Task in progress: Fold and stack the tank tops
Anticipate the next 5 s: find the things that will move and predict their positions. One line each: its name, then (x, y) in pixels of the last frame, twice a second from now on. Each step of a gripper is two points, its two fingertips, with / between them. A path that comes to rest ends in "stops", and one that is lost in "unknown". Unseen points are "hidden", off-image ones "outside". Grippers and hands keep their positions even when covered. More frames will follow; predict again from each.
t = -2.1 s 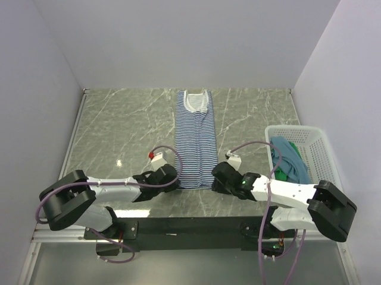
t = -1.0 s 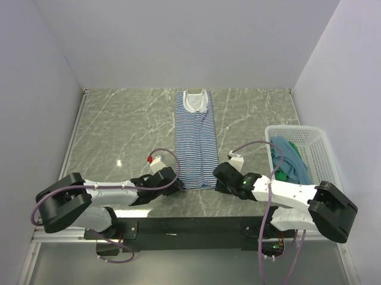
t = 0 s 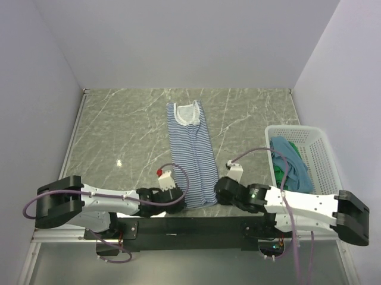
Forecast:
blue and white striped tank top: (192, 157) (189, 159) (188, 147) (188, 141) stops
robot's left gripper: (185, 204)/(185, 204) (178, 205)/(178, 205) (172, 176)/(172, 176) (169, 149)/(169, 149) (164, 140)/(172, 136) (172, 136)/(172, 136) (173, 138)/(173, 138) (168, 131)/(169, 131) (166, 126)/(166, 126) (172, 141)/(172, 141) (166, 135)/(166, 135)
robot's right gripper: (217, 196)/(217, 196) (215, 194)/(215, 194) (214, 173)/(214, 173) (209, 146)/(209, 146) (206, 136)/(210, 137) (204, 136)/(206, 136) (202, 134)/(203, 135) (204, 134)/(205, 134) (207, 126)/(209, 127) (201, 159)/(203, 159) (202, 164)/(204, 164)

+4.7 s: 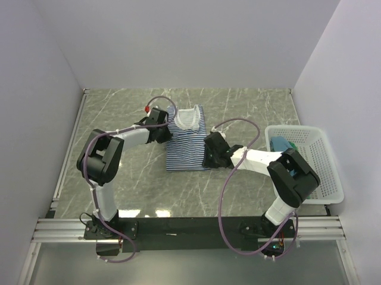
blue and white striped tank top: (187, 139) (187, 139) (187, 139) (187, 139) (187, 139) (188, 147) (190, 162) (191, 166) (191, 159) (190, 154) (190, 151)
robot's left gripper: (171, 138)/(171, 138) (163, 135)/(164, 134) (155, 161)/(164, 155) (162, 172)/(169, 167) (167, 170)/(171, 167) (169, 169)/(169, 169) (170, 193)/(170, 193) (172, 190)/(172, 190) (168, 161)/(168, 161) (172, 131)/(173, 130) (158, 124)/(165, 119)
robot's right gripper: (203, 164)/(205, 165) (203, 163)/(206, 164) (211, 162)/(218, 164) (210, 169)/(216, 171) (207, 167)/(212, 169) (208, 167)/(208, 167) (213, 188)/(213, 188) (217, 185)/(217, 185) (215, 163)/(215, 163) (215, 137)/(215, 138) (214, 139)/(220, 141)

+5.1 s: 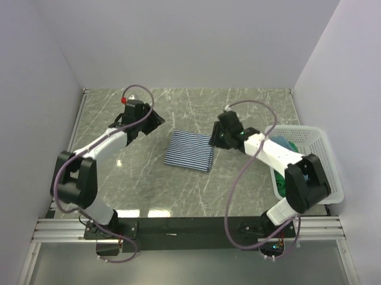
blue and white striped tank top: (190, 151) (190, 151) (190, 151) (190, 151) (191, 150) (188, 149) (156, 131) (128, 116) (122, 114) (116, 112) (112, 111)
robot's left gripper: (157, 127)/(164, 121) (161, 152)/(168, 149) (160, 154)/(170, 149) (163, 152)/(174, 149) (169, 149)/(175, 147) (174, 146)/(174, 146) (144, 133)/(144, 133) (111, 121)/(111, 121) (104, 122)/(104, 122) (100, 122)/(98, 118) (93, 113)/(93, 105)
robot's right gripper: (210, 143)/(216, 144) (206, 163)/(211, 164) (208, 161)/(213, 162) (208, 157)/(214, 158) (210, 154)/(216, 155) (212, 154)/(218, 155) (213, 152)/(219, 153) (211, 147)/(217, 148) (207, 152)/(214, 152) stops

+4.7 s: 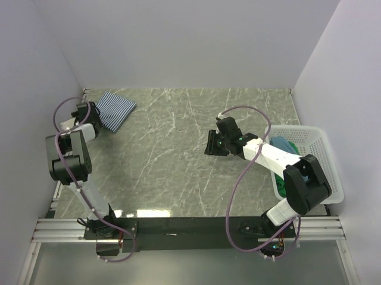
blue and white striped tank top: (114, 111) (111, 111) (108, 111) (100, 109) (95, 110) stops
teal blue tank top: (291, 163) (291, 163) (291, 163) (291, 163) (291, 163) (291, 163) (290, 163) (289, 163) (291, 137) (225, 140) (196, 154)
robot's left gripper: (98, 122)/(92, 110) (109, 107)/(112, 101) (134, 114)/(139, 110) (122, 107)/(128, 103) (121, 104)/(127, 98) (156, 81)/(164, 76) (195, 109)/(204, 106) (188, 117)/(196, 115) (183, 113)/(191, 111) (153, 99)/(163, 94) (158, 152)/(166, 149)
robot's right gripper: (205, 152)/(212, 153) (206, 151)/(212, 151) (207, 150)/(213, 150) (209, 149)/(215, 149) (213, 148)/(220, 149) (271, 130)/(280, 137) (290, 146)/(299, 161) (290, 161)/(293, 169) (305, 134)/(305, 134) (235, 98)/(243, 102) (223, 147)/(233, 150)

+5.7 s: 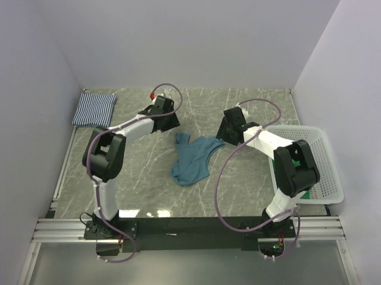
teal blue tank top: (193, 158) (193, 158) (193, 158) (197, 146) (203, 118) (190, 143) (181, 161) (180, 162) (181, 159) (181, 150) (182, 146)
robot's left gripper: (171, 128)/(179, 125) (173, 134)/(181, 132) (180, 133)/(180, 133) (160, 106)/(160, 106) (129, 87)/(129, 87) (131, 78)/(131, 78) (142, 104)/(150, 99) (134, 139)/(137, 137) (146, 143)/(146, 143) (147, 128)/(148, 127) (137, 128)/(143, 123)
robot's right gripper: (218, 137)/(227, 141) (219, 142)/(226, 145) (223, 143)/(223, 143) (227, 120)/(227, 120) (256, 93)/(256, 93) (246, 92)/(246, 92) (216, 107)/(225, 109) (219, 154)/(227, 156) (213, 145)/(218, 146) (220, 129)/(221, 129) (227, 126)/(235, 129)

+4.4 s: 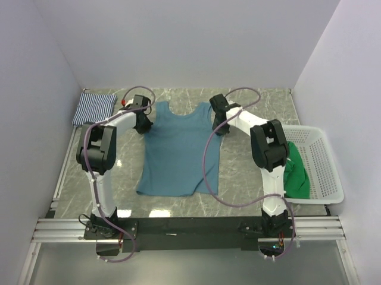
teal blue tank top: (181, 151) (182, 147) (183, 143) (183, 139) (184, 139) (185, 140) (185, 140) (186, 138) (189, 140) (185, 123) (181, 104)
robot's left gripper: (147, 131)/(147, 131) (140, 123)/(145, 118) (144, 158)/(149, 154) (142, 174)/(146, 171) (143, 176)/(147, 173) (145, 179)/(150, 176) (147, 179)/(148, 179) (148, 161)/(148, 161) (118, 102)/(118, 102) (139, 66)/(139, 66) (127, 65)/(127, 65)
robot's right gripper: (219, 134)/(219, 134) (226, 121)/(233, 124) (229, 164)/(235, 166) (226, 168)/(232, 169) (229, 170)/(229, 170) (232, 168)/(232, 168) (236, 166)/(236, 166) (235, 158)/(235, 158) (261, 100)/(261, 100) (233, 76)/(233, 76) (232, 81)/(232, 81)

